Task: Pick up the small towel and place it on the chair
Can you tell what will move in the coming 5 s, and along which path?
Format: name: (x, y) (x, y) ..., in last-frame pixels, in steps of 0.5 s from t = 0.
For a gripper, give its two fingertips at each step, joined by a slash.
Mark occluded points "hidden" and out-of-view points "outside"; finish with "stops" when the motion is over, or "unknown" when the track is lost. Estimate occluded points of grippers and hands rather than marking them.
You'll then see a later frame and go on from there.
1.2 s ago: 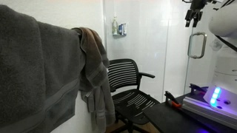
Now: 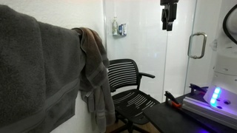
small brown-gray towel: (93, 58) (93, 58) (93, 58) (93, 58) (93, 58) (93, 58) (93, 58) (93, 58) (93, 57) (95, 46) (97, 35)
gripper: (164, 29)/(169, 30) (164, 29)/(168, 30) (145, 41)/(151, 42) (123, 39)/(127, 39) (111, 35)/(111, 34) (100, 32)/(96, 31) (100, 37)/(94, 37) (99, 45)/(92, 45) (98, 47)/(92, 47) (92, 46)/(90, 46) (100, 28)/(100, 28)

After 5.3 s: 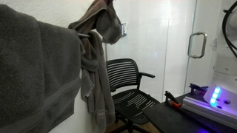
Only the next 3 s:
small brown-gray towel: (98, 28) (116, 13) (142, 23) (137, 46) (141, 71) (131, 72) (136, 68)
gripper: (108, 4)/(108, 4) outside outside (141, 21)/(140, 21) (140, 50)/(140, 50) (133, 54)/(132, 54) (135, 51)/(134, 51)

